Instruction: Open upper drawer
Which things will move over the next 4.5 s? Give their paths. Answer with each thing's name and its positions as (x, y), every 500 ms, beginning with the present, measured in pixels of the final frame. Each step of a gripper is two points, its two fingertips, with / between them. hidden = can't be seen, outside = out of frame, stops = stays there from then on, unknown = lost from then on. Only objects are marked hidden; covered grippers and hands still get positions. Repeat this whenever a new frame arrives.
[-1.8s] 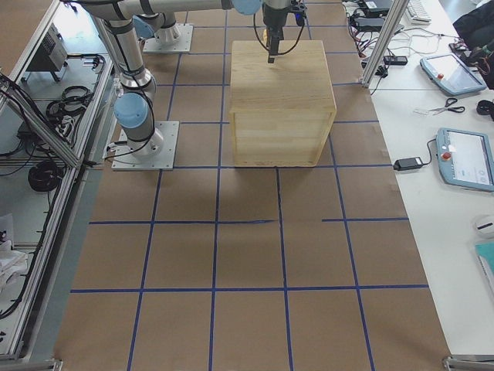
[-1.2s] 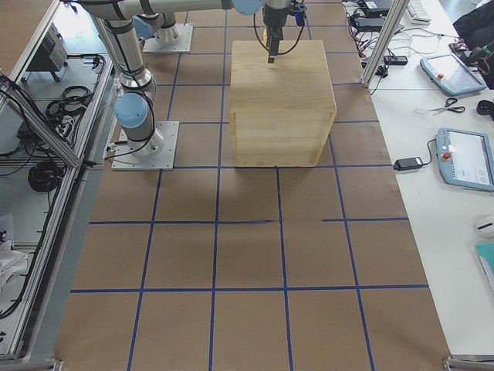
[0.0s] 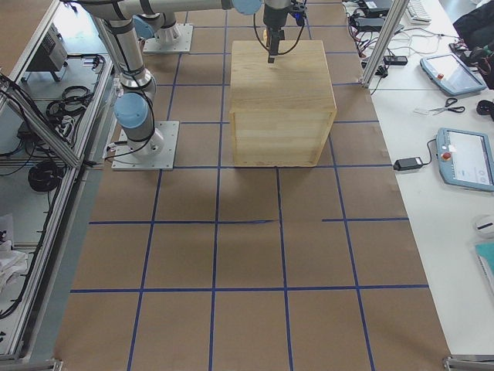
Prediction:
wooden upper drawer: hidden hidden (279, 65) (279, 61) (279, 58) (279, 55) (279, 53) stops
right gripper: (279, 51)/(279, 46) (281, 47)/(281, 42) (283, 43)/(283, 38) (285, 39)/(285, 35) (285, 36)/(285, 32) (286, 34)/(286, 30) (286, 32)/(286, 28) (286, 31)/(286, 27) outside outside

